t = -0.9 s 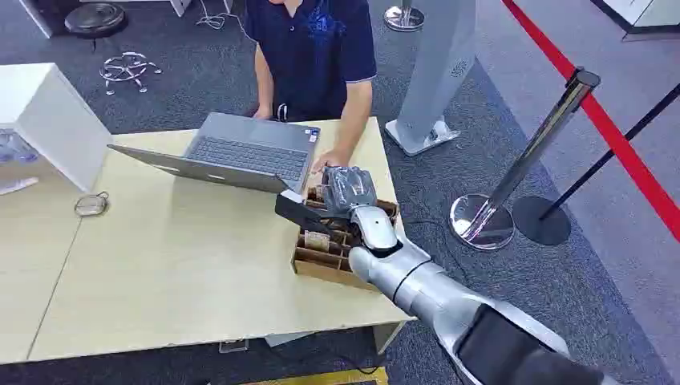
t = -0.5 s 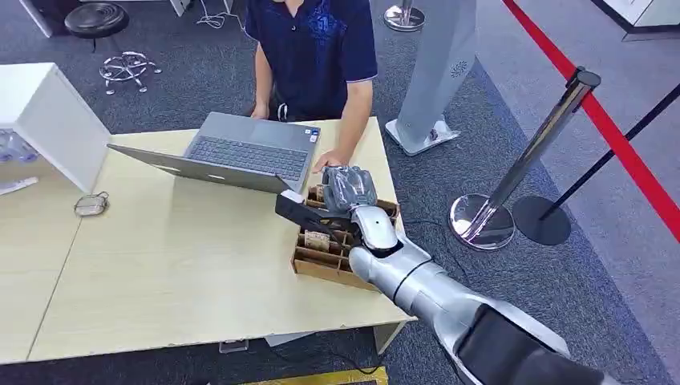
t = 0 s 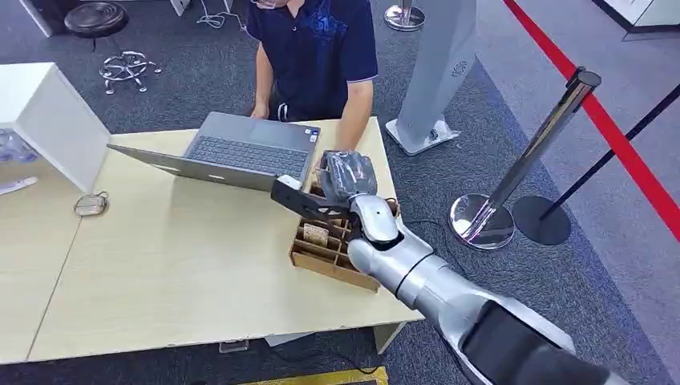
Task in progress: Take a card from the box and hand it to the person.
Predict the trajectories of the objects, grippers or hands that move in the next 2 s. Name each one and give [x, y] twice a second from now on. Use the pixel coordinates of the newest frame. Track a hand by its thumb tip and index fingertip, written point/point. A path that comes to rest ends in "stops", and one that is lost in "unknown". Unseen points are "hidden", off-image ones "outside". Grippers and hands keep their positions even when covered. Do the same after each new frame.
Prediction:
small patterned card: [326, 185] [326, 175] [330, 144] [332, 130] [342, 143]
robot hand: [325, 188]/[326, 173] [325, 179]/[326, 166] [331, 149]/[329, 134] [335, 137]/[328, 120] [343, 149]/[337, 130]

